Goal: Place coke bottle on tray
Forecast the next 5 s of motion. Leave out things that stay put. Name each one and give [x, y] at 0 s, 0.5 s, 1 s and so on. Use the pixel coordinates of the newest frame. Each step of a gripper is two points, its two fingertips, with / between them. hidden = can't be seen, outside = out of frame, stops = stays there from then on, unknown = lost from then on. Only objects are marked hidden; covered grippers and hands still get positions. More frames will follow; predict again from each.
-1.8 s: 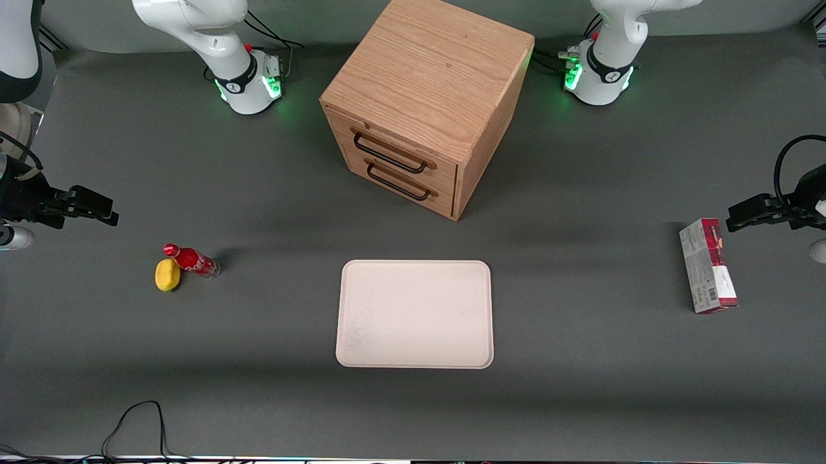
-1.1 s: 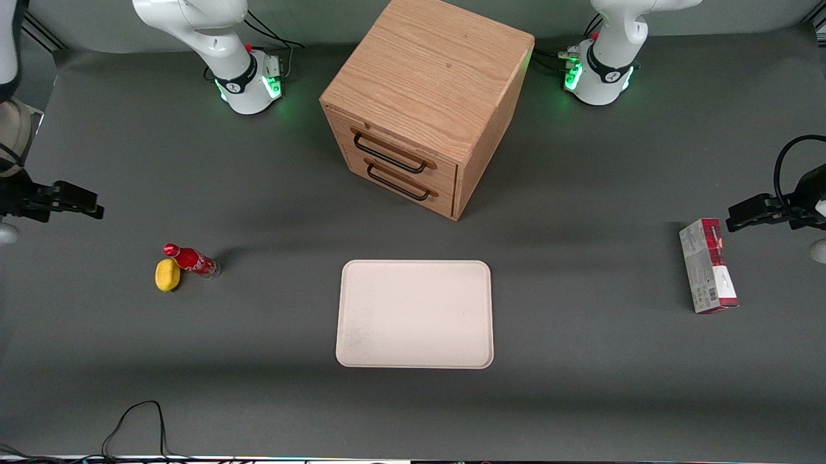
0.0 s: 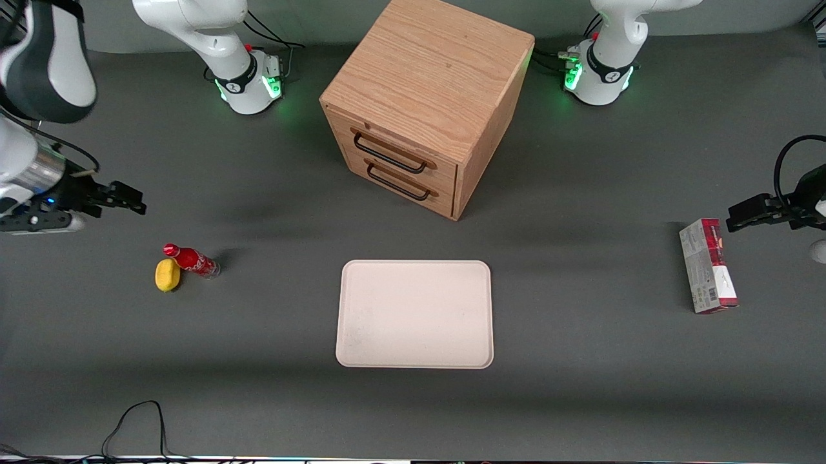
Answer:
red coke bottle: [192, 260] [192, 260] [192, 260] [192, 260] [192, 260] [192, 260] [192, 260] [187, 255] [167, 238] [148, 221] [234, 218]
gripper: [100, 213]/[141, 210] [133, 237]/[171, 235] [151, 247]/[187, 244] [156, 251]/[192, 249] [163, 254]/[199, 250] [162, 255]/[197, 250] [175, 255]/[188, 254] [163, 251]/[176, 250] [89, 218]/[105, 216] [73, 199]/[92, 195] [233, 224]/[251, 219]

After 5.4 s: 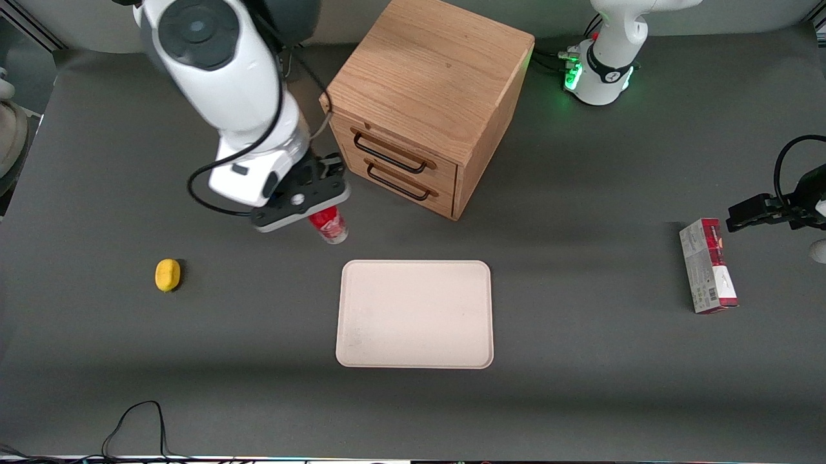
red coke bottle: [327, 220] [344, 261] [353, 278] stops
gripper: [308, 207]/[325, 200] [327, 249]/[342, 243] [344, 280]/[357, 274] [344, 275]/[357, 270] [333, 276]/[364, 264] [307, 253]/[351, 236] [232, 227]/[287, 214] [102, 235]/[156, 235] [66, 210]/[117, 210] stops

